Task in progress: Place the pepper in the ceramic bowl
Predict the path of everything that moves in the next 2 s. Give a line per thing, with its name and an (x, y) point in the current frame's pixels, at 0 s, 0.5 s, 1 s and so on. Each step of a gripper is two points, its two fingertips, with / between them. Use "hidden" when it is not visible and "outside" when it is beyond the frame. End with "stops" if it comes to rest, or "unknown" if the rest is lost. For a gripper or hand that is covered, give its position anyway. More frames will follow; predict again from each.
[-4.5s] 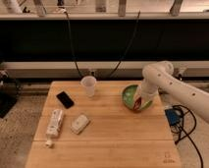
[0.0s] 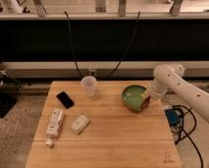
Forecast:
red pepper: (146, 103) (146, 103) (147, 102) (144, 99) (141, 97)
robot gripper: (142, 101)/(149, 107) (143, 101)/(149, 107) (143, 101)/(150, 106) (140, 98)/(147, 103) (137, 96)/(143, 100)

